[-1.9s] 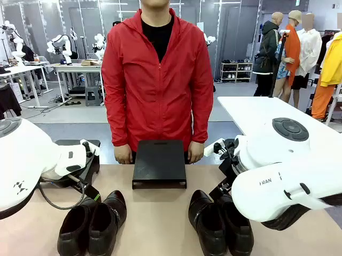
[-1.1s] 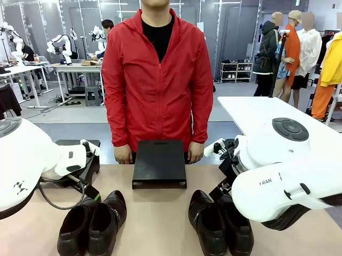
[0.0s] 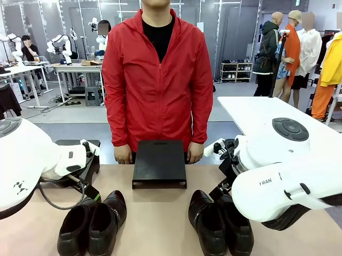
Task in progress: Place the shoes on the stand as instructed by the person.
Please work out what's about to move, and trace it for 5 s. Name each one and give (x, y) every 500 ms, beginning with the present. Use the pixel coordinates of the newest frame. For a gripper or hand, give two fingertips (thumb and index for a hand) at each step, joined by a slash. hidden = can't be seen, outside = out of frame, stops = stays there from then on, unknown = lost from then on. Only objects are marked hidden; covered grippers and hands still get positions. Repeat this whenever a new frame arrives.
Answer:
hand on the left: (131, 161)/(128, 164) (131, 161)/(128, 164) (131, 161)/(128, 164) (131, 161)/(128, 164) (133, 161)/(130, 164) (136, 159)/(133, 162) (139, 149)/(135, 153) (103, 51)/(96, 47) (96, 96)/(85, 102) (94, 124)/(81, 136) (98, 123)/(85, 135)
hand on the right: (188, 159)/(190, 164) (188, 159)/(190, 164) (188, 159)/(190, 164) (188, 159)/(190, 164) (190, 159)/(192, 164) (195, 159)/(197, 164) (197, 162)/(199, 166) (189, 161)/(192, 165) (187, 160)/(189, 163) stops
robot's left gripper: (96, 197)/(79, 186) (96, 195)/(79, 183) (72, 176)/(61, 168) outside/(5, 166) outside outside stops
robot's right gripper: (231, 184)/(213, 197) (232, 180)/(214, 192) (254, 159)/(238, 165) (292, 169)/(292, 161) (318, 173)/(329, 156) (328, 174)/(339, 157) stops

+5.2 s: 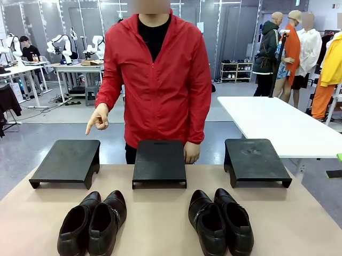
pair of black leather shoes: (92, 224) (92, 224) (92, 224) (92, 224) (92, 224) (92, 224) (93, 224) (79, 207) (61, 186) (53, 172) (52, 163)
hand on the left: (100, 122)/(87, 134) (104, 119)/(89, 131) (105, 119)/(89, 130) (107, 119)/(91, 131) (107, 119)/(91, 130) (107, 118)/(91, 129) (107, 119)/(91, 130) (106, 118)/(90, 129) (105, 117)/(89, 128) stops
hand on the right: (185, 159)/(187, 164) (194, 161)/(197, 164) (195, 162)/(198, 165) (197, 162)/(199, 166) (198, 163)/(200, 166) (198, 163)/(200, 166) (197, 163)/(199, 166) (196, 163)/(199, 167) stops
robot's left gripper: outside (50, 176)/(37, 189) (94, 203)/(71, 206) (99, 214)/(73, 212) (98, 219)/(71, 219) (92, 230)/(84, 230) (91, 234)/(86, 233) (90, 217)/(87, 217) (54, 190)/(51, 190) (47, 180)/(45, 180) (45, 186)/(43, 186)

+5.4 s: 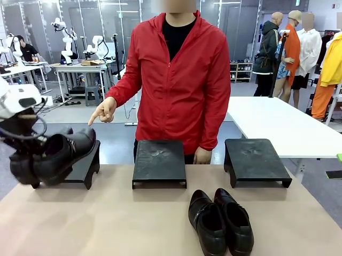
pair of black leather shoes: (52, 157) (59, 139) (63, 143) (67, 146) (65, 149) (65, 153) stops
hand on the left: (105, 116)/(89, 125) (105, 115)/(90, 121) (100, 109)/(83, 115) (101, 109)/(83, 117) (102, 110)/(85, 118) (105, 110)/(88, 119) (118, 127)/(112, 130) (141, 143)/(137, 145) (153, 151)/(149, 155) (137, 157)/(134, 160) (134, 159)/(130, 163)
hand on the right: (194, 163)/(197, 167) (193, 163)/(197, 167) (192, 163)/(195, 167) (194, 163)/(197, 167) (195, 162)/(198, 166) (198, 162)/(201, 166) (206, 160)/(208, 164) (214, 157)/(216, 161) (211, 157)/(213, 161) (202, 156)/(204, 159) (196, 154)/(199, 158)
robot's left gripper: (43, 161)/(41, 161) (51, 143)/(50, 142) (56, 147)/(54, 147) (61, 151)/(59, 151) (59, 154)/(56, 154) (66, 154)/(49, 153) (66, 147)/(46, 147) (65, 148)/(44, 147) (66, 148)/(45, 147) (65, 146)/(44, 146) (28, 134)/(5, 141)

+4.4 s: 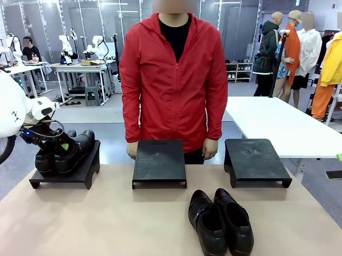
hand on the left: (138, 156)/(135, 159) (135, 159)/(131, 163) (132, 161)/(128, 166) (129, 162)/(124, 168) (128, 162)/(123, 168) (125, 162)/(120, 168) (122, 162)/(118, 168) (128, 161)/(124, 167) (133, 161)/(130, 166) (138, 161)/(134, 165) (140, 159)/(137, 164)
hand on the right: (203, 156)/(205, 159) (197, 155)/(200, 158) (191, 154)/(194, 157) (192, 140)/(197, 141) (208, 82)/(215, 76) (215, 74)/(225, 71) (212, 113)/(226, 122) (215, 112)/(229, 122) (219, 111)/(233, 122) (221, 110)/(235, 122) (223, 110)/(236, 122)
robot's left gripper: (66, 148)/(45, 147) (42, 135)/(19, 141) outside outside outside stops
robot's right gripper: (328, 175)/(339, 158) (328, 175)/(339, 158) (328, 175)/(339, 158) (328, 175)/(339, 158) (328, 175)/(339, 158) (328, 175)/(339, 158) (328, 175)/(339, 158) (328, 175)/(339, 158) (320, 176)/(328, 159) (265, 194)/(252, 182) (234, 197)/(212, 192)

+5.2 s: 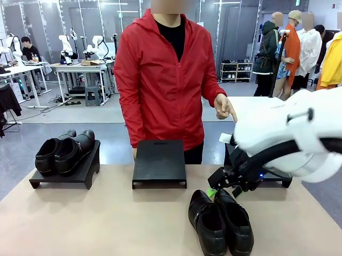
robot's right gripper: (233, 196)/(209, 194) (237, 206)/(210, 205) (242, 209)/(214, 206) (245, 218)/(216, 215) (243, 224)/(214, 223) (241, 229)/(214, 232) (237, 229)/(212, 231) (238, 230)/(213, 233) (238, 230)/(213, 233) (235, 229)/(210, 233) (226, 234)/(219, 235)

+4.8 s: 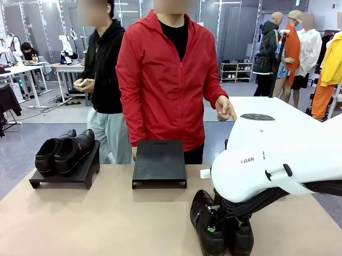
pair of black leather shoes: (222, 223) (221, 223) (218, 223) (225, 209) (234, 198) (234, 201) (241, 173) (248, 153) (258, 145) (257, 142) (255, 144)
hand on the left: (141, 157)/(137, 162) (141, 157)/(137, 162) (140, 157)/(136, 162) (140, 157)/(136, 162) (140, 158)/(137, 162) (140, 160)/(136, 164) (137, 162)/(134, 166) (135, 163)/(131, 167) stops
hand on the right: (224, 113)/(237, 125) (224, 113)/(237, 125) (224, 113)/(237, 125) (224, 112)/(237, 125) (223, 111)/(237, 124) (222, 110)/(236, 123) (219, 109)/(233, 122) (217, 108)/(232, 121) (213, 108)/(228, 120) stops
robot's right gripper: (227, 233)/(216, 236) (223, 234)/(222, 234) (225, 232)/(223, 233) (235, 212)/(233, 213) (243, 204)/(241, 204) (244, 206)/(241, 206) (250, 177)/(248, 177) (256, 155)/(254, 155) (267, 145)/(265, 145) (263, 144)/(262, 144) (261, 146)/(260, 146)

